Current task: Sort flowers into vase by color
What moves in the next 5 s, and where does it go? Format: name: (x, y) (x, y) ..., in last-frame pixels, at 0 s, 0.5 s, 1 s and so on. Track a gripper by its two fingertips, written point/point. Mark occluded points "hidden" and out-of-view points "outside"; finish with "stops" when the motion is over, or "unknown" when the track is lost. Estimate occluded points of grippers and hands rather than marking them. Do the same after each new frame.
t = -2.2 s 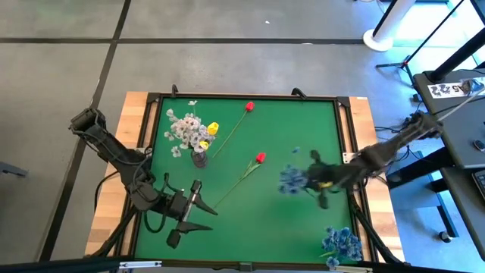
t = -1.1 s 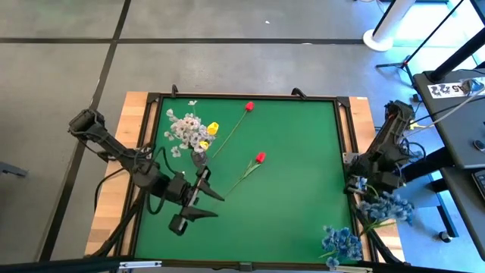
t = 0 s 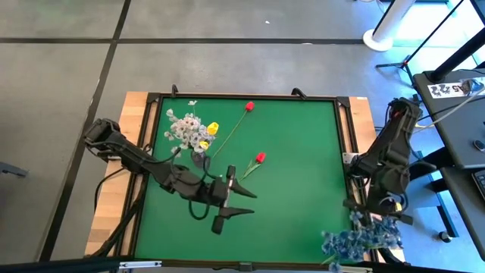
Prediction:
blue flower sprig: (371, 238) (362, 237) (369, 249) (369, 245) stops
red tulip with leaves: (243, 177) (243, 177) (243, 177) (243, 177) (243, 177) (242, 178) (244, 179) (262, 185) (284, 192) (286, 190) (309, 190)
robot's left gripper: (256, 198)/(254, 212) (262, 193)/(262, 205) (268, 190)/(269, 201) (268, 183)/(270, 192) (252, 168)/(257, 175) (245, 172)/(251, 179) (243, 175)/(245, 177) (263, 187)/(263, 187) (277, 197)/(277, 197) (279, 192)/(279, 193) (270, 196)/(269, 206)
robot's right gripper: (377, 243)/(364, 239) (368, 244)/(357, 238) (374, 250)/(367, 244) (372, 230)/(366, 222) (361, 212)/(357, 203) (357, 208)/(353, 200) (352, 195)/(347, 186) (321, 181)/(319, 170) (290, 200)/(286, 184) (281, 198)/(280, 189) (299, 196)/(299, 195)

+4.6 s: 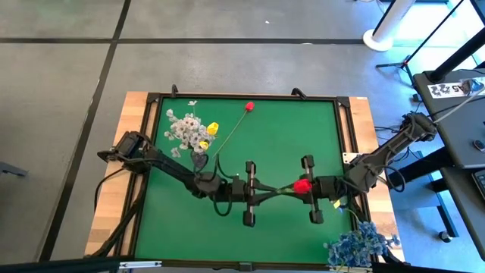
blue flower sprig: (368, 243) (367, 243) (364, 242) (360, 242) (357, 246) (355, 253) (354, 252) stops
blue flower sprig: (346, 253) (346, 253) (348, 254) (348, 254) (348, 250) (349, 244) (349, 243) (351, 240) stops
red tulip with leaves: (286, 190) (323, 192) (379, 207) (382, 246) (380, 246) (380, 246) (371, 249) (371, 243) stops
robot's left gripper: (279, 192)/(279, 194) (265, 201)/(264, 212) (261, 207)/(260, 217) (266, 192)/(266, 203) (268, 186)/(268, 196) (268, 184)/(269, 194) (268, 185)/(269, 195) (272, 179)/(272, 188) (274, 167)/(275, 176) (270, 126)/(273, 132) (276, 139)/(278, 146)
robot's right gripper: (281, 194)/(280, 190) (320, 211)/(320, 210) (373, 205)/(372, 205) (381, 256)/(380, 256) (378, 251)/(377, 250) (381, 249)/(380, 249) (367, 253)/(366, 252) (391, 251)/(375, 239) (386, 241)/(372, 227) (375, 215)/(362, 198) (357, 202)/(348, 185)

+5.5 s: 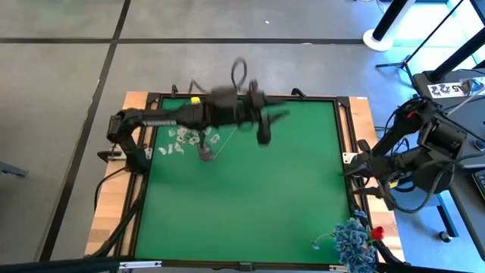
red tulip with bare stem: (235, 127) (235, 127) (235, 127) (235, 127) (235, 128) (234, 125) (235, 103) (230, 74) (233, 72) (237, 77) (242, 82)
robot's left gripper: (286, 107)/(288, 116) (247, 53)/(251, 57) (239, 103)/(242, 107) (232, 121)/(236, 126) (232, 129)/(236, 134) (232, 128)/(232, 128) (231, 107)/(231, 107) (225, 80)/(225, 80) (223, 85)/(223, 85) (225, 91)/(225, 91) (226, 95)/(227, 97)
robot's right gripper: (346, 193)/(339, 177) (335, 194)/(330, 177) (328, 203)/(324, 185) (325, 201)/(322, 183) (325, 201)/(322, 183) (325, 201)/(322, 183) (319, 190)/(318, 173) (283, 152)/(287, 136) (244, 95)/(251, 83) (237, 79)/(242, 70) (242, 73)/(242, 73)

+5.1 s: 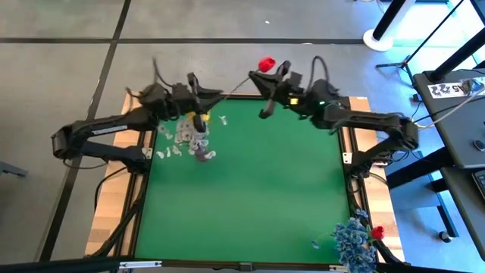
red tulip with leaves: (370, 243) (370, 243) (370, 243) (370, 243) (370, 243) (370, 243) (370, 243) (370, 243) (380, 248) (387, 255) (387, 257)
red tulip with bare stem: (242, 83) (302, 116) (361, 150) (385, 172) (383, 182) (371, 184) (375, 183) (377, 182) (378, 198) (381, 212) (380, 221)
robot's left gripper: (223, 93)/(224, 97) (192, 92)/(192, 102) (201, 115)/(199, 125) (228, 130)/(226, 140) (227, 130)/(226, 139) (228, 126)/(228, 135) (237, 132)/(237, 141) stops
robot's right gripper: (248, 72)/(248, 72) (324, 108)/(324, 107) (384, 144)/(384, 144) (375, 175)/(375, 175) (383, 179)/(383, 179) (375, 181)/(375, 181) (380, 179)/(380, 179) (381, 179)/(381, 179) (371, 193)/(371, 193) (379, 215)/(379, 215) (374, 225)/(374, 225)

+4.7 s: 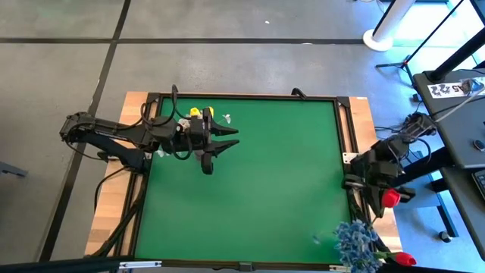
red tulip with bare stem: (380, 215) (380, 226) (369, 227) (365, 224) (366, 222) (366, 222) (368, 227) (370, 233) stops
robot's left gripper: (238, 132)/(238, 141) (238, 133)/(238, 141) (238, 134)/(238, 142) (237, 133)/(238, 142) (233, 129)/(234, 138) (230, 123)/(231, 131) (219, 117)/(220, 125) (210, 117)/(211, 125) (198, 113)/(200, 120) (182, 115)/(183, 120) (161, 122)/(161, 124)
robot's right gripper: (378, 218)/(378, 218) (381, 229)/(380, 229) (374, 238)/(360, 234) (377, 224)/(361, 217) (375, 209)/(365, 200) (360, 196)/(355, 187) (351, 197)/(347, 186) (346, 204)/(343, 194) (346, 172)/(344, 162) (333, 190)/(328, 181) (318, 180)/(315, 170)

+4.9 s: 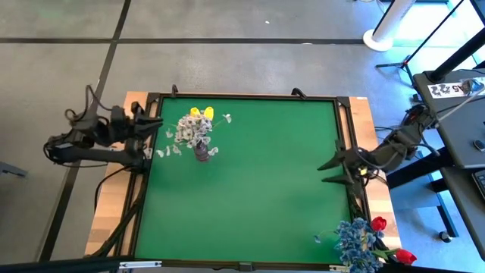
robot's left gripper: (165, 121)/(165, 124) (164, 139)/(163, 142) (171, 174)/(168, 177) (184, 172)/(182, 175) (190, 162)/(189, 165) (192, 161)/(192, 164) (191, 142)/(192, 145) (190, 140)/(191, 142) (193, 142)/(194, 144) (195, 150)/(195, 152) (191, 150)/(191, 153)
robot's right gripper: (321, 182)/(318, 172) (310, 166)/(308, 156) (308, 162)/(307, 152) (307, 161)/(306, 151) (306, 162)/(306, 152) (307, 163)/(306, 154) (299, 153)/(299, 152) (299, 156)/(299, 155) (299, 157)/(299, 157) (300, 160)/(300, 159) (306, 160)/(306, 160)

